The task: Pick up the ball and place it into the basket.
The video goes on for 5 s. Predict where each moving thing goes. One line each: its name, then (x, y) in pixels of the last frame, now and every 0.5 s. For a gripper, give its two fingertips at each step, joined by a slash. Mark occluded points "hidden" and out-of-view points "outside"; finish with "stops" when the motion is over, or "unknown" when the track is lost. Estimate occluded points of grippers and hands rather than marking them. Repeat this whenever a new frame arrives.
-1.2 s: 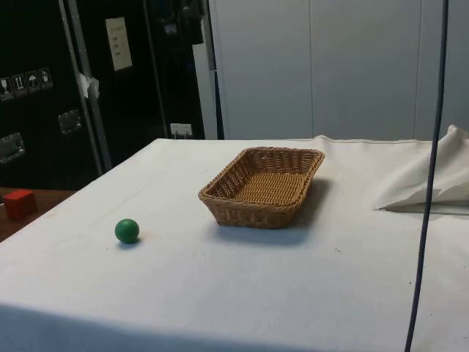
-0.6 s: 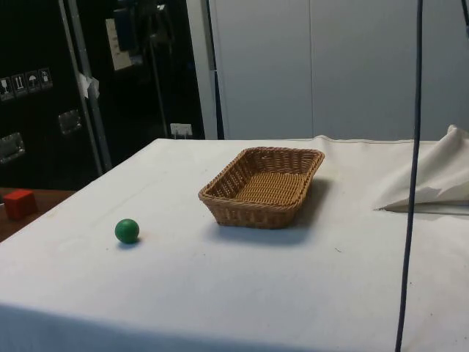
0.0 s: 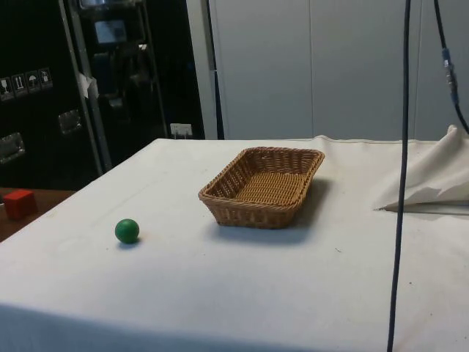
green ball: (127, 231) (127, 231) (127, 231) (127, 231) (127, 231) (127, 231) (125, 234) (129, 213) (146, 186) (164, 161) (181, 144)
black two-finger gripper: (119, 115)/(144, 98) (114, 149)/(139, 130) (109, 182)/(133, 162) (106, 212)/(129, 191) (110, 229)/(131, 208) (114, 245)/(134, 225) (120, 245)/(130, 230) (124, 224)/(134, 210) (142, 196)/(150, 183) (160, 171)/(168, 159) (177, 153)/(184, 142)

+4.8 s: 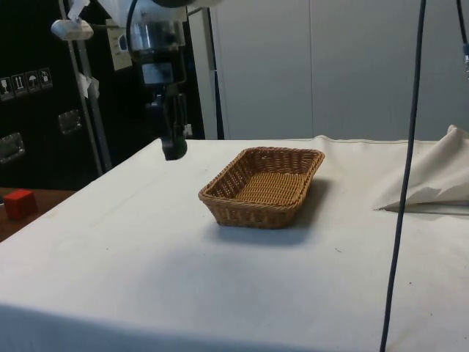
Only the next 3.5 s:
green ball: (175, 147) (189, 138) (206, 140) (224, 155) (245, 177) (251, 190) (250, 195) (251, 197)
black two-finger gripper: (171, 157)/(179, 145) (186, 148)/(192, 137) (203, 149)/(209, 138) (221, 164)/(226, 153) (243, 186)/(247, 175) (249, 199)/(252, 186) (246, 199)/(254, 181) (243, 194)/(254, 173)

